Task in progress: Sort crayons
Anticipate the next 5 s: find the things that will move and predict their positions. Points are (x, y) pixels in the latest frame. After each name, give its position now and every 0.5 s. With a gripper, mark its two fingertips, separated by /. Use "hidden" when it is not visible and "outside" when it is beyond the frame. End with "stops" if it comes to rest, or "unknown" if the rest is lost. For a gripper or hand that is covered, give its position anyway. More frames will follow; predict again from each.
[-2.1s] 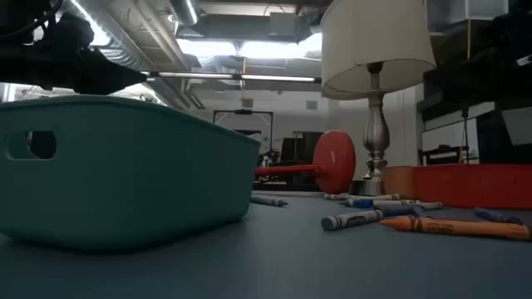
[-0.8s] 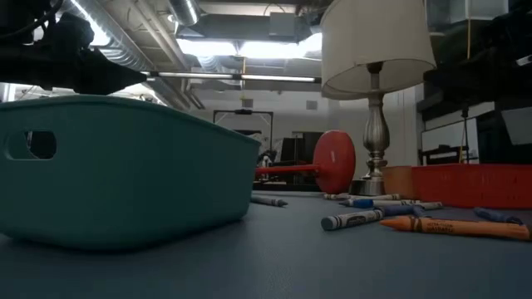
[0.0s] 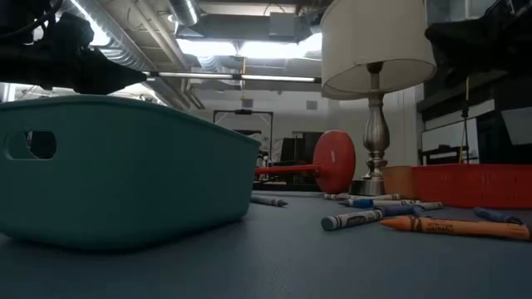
robot's right gripper: (430, 22)/(427, 27) (401, 12)/(393, 26) (351, 93)/(346, 98) (355, 174)/(349, 172) (374, 199)/(366, 195) (374, 199)/(371, 198) (375, 197)/(373, 197) (384, 153)/(383, 153) (501, 109)/(497, 111) outside outside

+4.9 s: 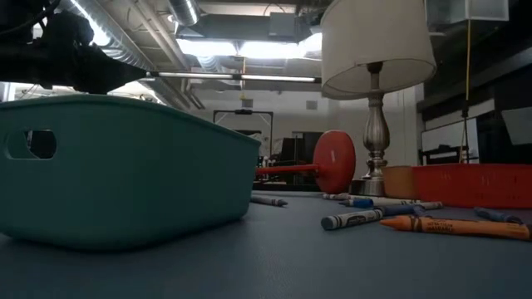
robot's left gripper: (146, 73)/(146, 73) (146, 74)/(145, 72) (151, 57)/(150, 51) (135, 109)/(135, 106) (111, 145)/(111, 145) (100, 168)/(100, 169) (89, 186)/(89, 188) (84, 193)/(84, 194) (89, 190)/(89, 190) (148, 156)/(148, 156) (207, 119)/(207, 119)
robot's right gripper: outside outside outside (529, 121)/(508, 122) (490, 123)/(472, 124) (460, 115)/(443, 118) (459, 115)/(443, 118) (459, 115)/(443, 118) (459, 115)/(443, 118) (459, 115)/(443, 118) (418, 116)/(408, 115)

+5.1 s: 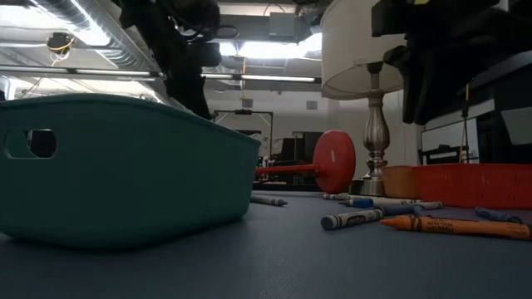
white crayon: (391, 202) (391, 202) (391, 202) (391, 202) (391, 202) (391, 202) (392, 194) (393, 180) (402, 117) (486, 84) hidden
robot's left gripper: (207, 119)/(207, 119) (187, 137)/(187, 137) (177, 147)/(179, 148) (182, 145)/(185, 146) (182, 145)/(185, 146) (183, 144)/(185, 146) (183, 144)/(185, 146) (183, 144)/(185, 146) (183, 144)/(185, 146) (184, 144)/(186, 146) (188, 143)/(190, 144)
robot's right gripper: (413, 117)/(404, 116) (373, 116)/(369, 116) (380, 152)/(378, 150) (387, 183)/(387, 182) (397, 199)/(396, 198) (402, 202)/(401, 201) (399, 202)/(399, 202) (396, 181)/(395, 181) (417, 107)/(417, 108) outside outside

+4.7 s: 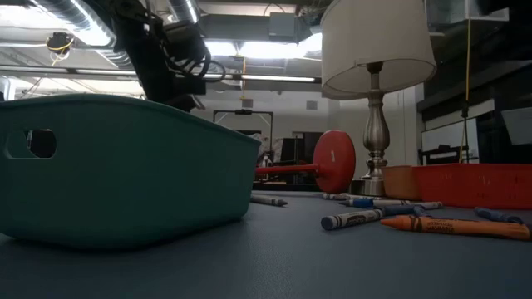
gray crayon: (264, 200) (264, 200) (264, 200) (264, 200) (264, 200) (264, 200) (264, 200) (264, 200) (281, 200) (297, 200) (301, 200)
robot's left gripper: (185, 144)/(187, 145) (191, 142)/(192, 143) (186, 142)/(184, 142) (137, 161)/(131, 161) (123, 192)/(116, 194) (120, 199)/(112, 201) (117, 200)/(116, 200) (145, 177)/(144, 177) (197, 124)/(197, 124) (191, 130)/(191, 130) (190, 132)/(190, 132)
robot's right gripper: outside outside outside outside outside outside outside outside (422, 92)/(411, 93) (374, 106)/(370, 105) (362, 103)/(359, 103)

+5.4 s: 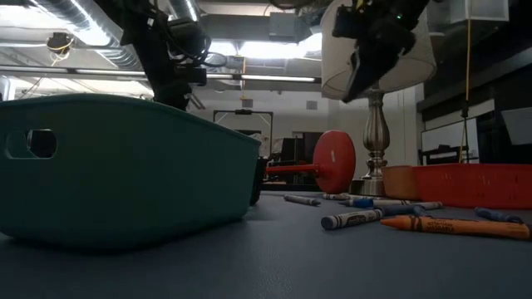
gray crayon: (302, 200) (302, 200) (302, 200) (302, 200) (303, 200) (305, 200) (303, 200) (324, 163) (415, 101) hidden hidden
robot's left gripper: (188, 132)/(188, 133) (189, 132)/(191, 132) (192, 131)/(193, 131) (193, 130)/(193, 131) (193, 131)/(193, 131) (193, 131)/(193, 131) (193, 130)/(194, 131) (191, 125)/(191, 125) (167, 116)/(166, 114) (157, 110)/(154, 107) (153, 106)/(149, 101)
robot's right gripper: (345, 92)/(343, 94) (319, 89)/(321, 95) (296, 137)/(300, 139) (291, 179)/(297, 179) (298, 193)/(303, 192) (308, 198)/(312, 197) (311, 198)/(311, 198) (331, 161)/(331, 162) (419, 69)/(418, 71) outside outside

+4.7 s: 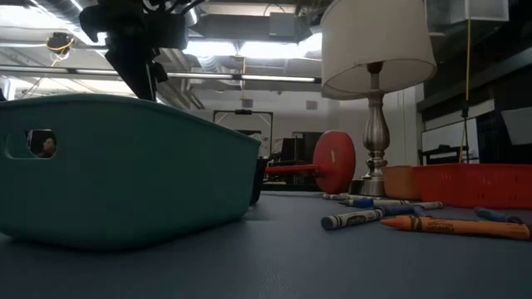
robot's left gripper: (154, 109)/(150, 104) (154, 106)/(150, 101) (169, 114)/(164, 111) (166, 159)/(159, 159) (163, 190)/(155, 191) (162, 197)/(154, 198) (161, 198)/(155, 199) (155, 197)/(155, 197) (159, 157)/(159, 157) (179, 112)/(179, 112) (198, 113)/(198, 113)
robot's right gripper: outside outside outside outside outside outside outside outside outside (492, 95)/(474, 99) (452, 106)/(440, 107)

